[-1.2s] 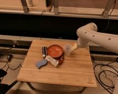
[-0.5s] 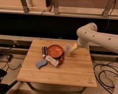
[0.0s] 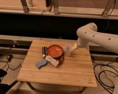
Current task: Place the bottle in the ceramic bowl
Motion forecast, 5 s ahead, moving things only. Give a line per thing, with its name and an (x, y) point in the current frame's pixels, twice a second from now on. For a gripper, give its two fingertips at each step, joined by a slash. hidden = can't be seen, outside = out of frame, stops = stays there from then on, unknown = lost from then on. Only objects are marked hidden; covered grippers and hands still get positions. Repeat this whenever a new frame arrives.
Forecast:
robot's right gripper: (73, 50)/(86, 49) (73, 50)/(86, 49) (70, 51)/(83, 48) (58, 58)/(68, 51) (49, 65)/(58, 55) (48, 65)/(58, 55) (43, 63)/(49, 52) (47, 60)/(53, 50) (47, 61)/(53, 51) (51, 64)/(58, 55) (49, 68)/(56, 59)

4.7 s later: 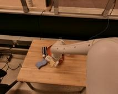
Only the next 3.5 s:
white plastic bottle: (52, 61) (52, 61) (50, 62) (49, 62) (50, 57) (54, 51) (54, 48) (53, 48)
blue sponge: (41, 64) (41, 64) (40, 65) (38, 66) stops
robot's right gripper: (51, 66)/(59, 57) (48, 68)/(55, 59) (48, 66)/(52, 62) (50, 65)/(51, 64) (51, 59)/(52, 58) (55, 52)/(56, 52) (55, 50)/(56, 49) (53, 51)/(56, 48)

